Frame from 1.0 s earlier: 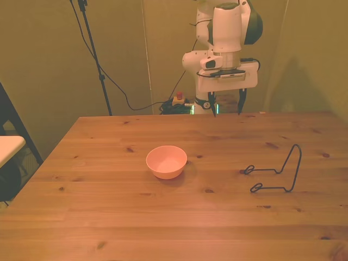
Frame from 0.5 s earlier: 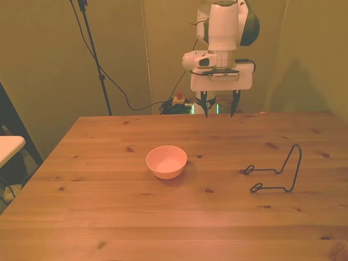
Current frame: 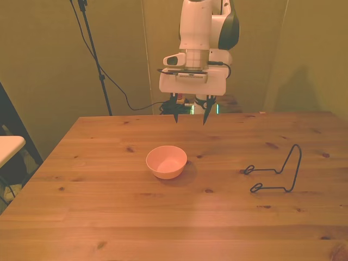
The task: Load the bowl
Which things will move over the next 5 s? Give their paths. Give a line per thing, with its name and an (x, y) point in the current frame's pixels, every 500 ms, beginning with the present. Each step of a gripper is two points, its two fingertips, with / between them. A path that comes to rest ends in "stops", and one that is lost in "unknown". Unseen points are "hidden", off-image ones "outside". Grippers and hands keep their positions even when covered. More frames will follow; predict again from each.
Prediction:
orange plastic bowl: (166, 162) (166, 162) (166, 162) (166, 162) (167, 161) (168, 160) (192, 149) (234, 142) (254, 150) (265, 153) (273, 157)
gripper: (177, 121)/(202, 123) (169, 143)/(194, 147) (168, 159)/(192, 164) (173, 162)/(190, 166) (179, 164)/(187, 165) (185, 164)/(185, 164) (212, 146)/(212, 146) (251, 134)/(251, 134) (267, 135)/(267, 135) (279, 138)/(279, 138) (285, 143)/(285, 143)

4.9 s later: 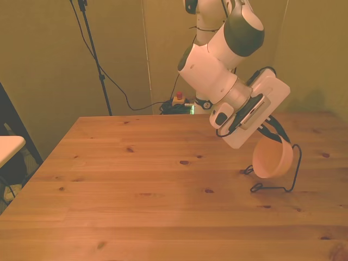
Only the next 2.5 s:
orange plastic bowl: (273, 157) (274, 161) (274, 163) (274, 166) stops
gripper: (285, 142)/(285, 142) (286, 147)/(286, 147) (286, 149)/(286, 149) (286, 152)/(286, 152) (287, 153)/(288, 152) (275, 155)/(284, 146)

